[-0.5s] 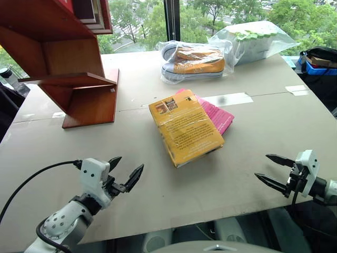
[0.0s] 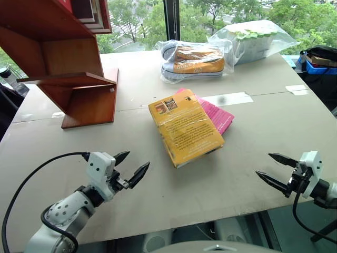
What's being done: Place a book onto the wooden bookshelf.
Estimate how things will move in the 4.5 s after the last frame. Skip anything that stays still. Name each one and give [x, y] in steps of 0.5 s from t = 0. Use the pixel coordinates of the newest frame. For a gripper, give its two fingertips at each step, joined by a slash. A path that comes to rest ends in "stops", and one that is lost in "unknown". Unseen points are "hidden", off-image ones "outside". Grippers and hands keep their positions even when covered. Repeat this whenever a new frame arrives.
yellow book: [186, 128] [188, 128] [190, 128] [191, 108] [170, 29] [105, 31] [90, 34] [69, 46] [53, 60] [60, 63]
left gripper: [130, 151]/[150, 162] [149, 150]/[163, 154] [167, 149]/[175, 146] [175, 128]/[179, 123] [143, 50]/[147, 50] [82, 39]/[80, 26] [67, 44]/[64, 31] [49, 55]/[46, 42] [27, 68]/[24, 54] [17, 72]/[11, 51]
right gripper: [268, 154]/[255, 171] [267, 147]/[255, 168] [266, 141]/[255, 166] [264, 126]/[253, 152] [253, 89]/[240, 111] [236, 66]/[226, 90] [231, 62]/[224, 86] [230, 59]/[222, 83] stops

